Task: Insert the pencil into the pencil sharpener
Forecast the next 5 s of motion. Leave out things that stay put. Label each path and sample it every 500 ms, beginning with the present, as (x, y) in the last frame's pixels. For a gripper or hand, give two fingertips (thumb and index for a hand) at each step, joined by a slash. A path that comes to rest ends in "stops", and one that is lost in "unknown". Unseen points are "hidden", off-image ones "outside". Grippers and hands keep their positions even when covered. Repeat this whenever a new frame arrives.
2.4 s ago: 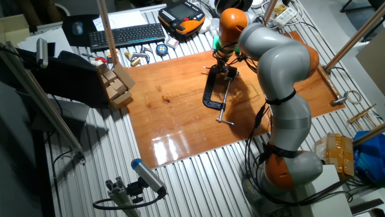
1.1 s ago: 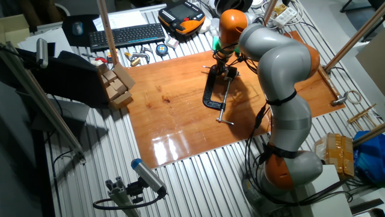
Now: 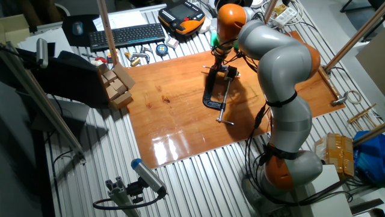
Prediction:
human hand: outside outside outside outside outside outside (154, 1)/(152, 4) (146, 4)/(147, 6) (141, 5)/(144, 7) stops

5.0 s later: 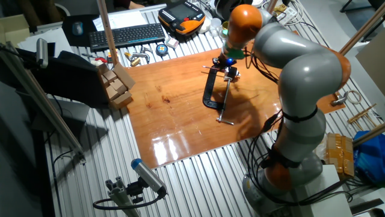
human hand: (141, 5)/(144, 7) (141, 5)/(144, 7) (141, 5)/(144, 7) (141, 5)/(144, 7) (141, 5)/(144, 7) (141, 5)/(144, 7) (144, 4)/(146, 7) (153, 1)/(150, 5) outside outside (153, 20)/(152, 29)
gripper: (219, 69)/(219, 69) (223, 71)/(223, 71) (224, 71)/(224, 71) (224, 71)/(224, 71) (224, 71)/(224, 71) (226, 71)/(226, 71) (228, 71)/(228, 71) (229, 72)/(229, 72) (228, 76)/(228, 76) (228, 79)/(228, 79) (229, 79)/(229, 79)

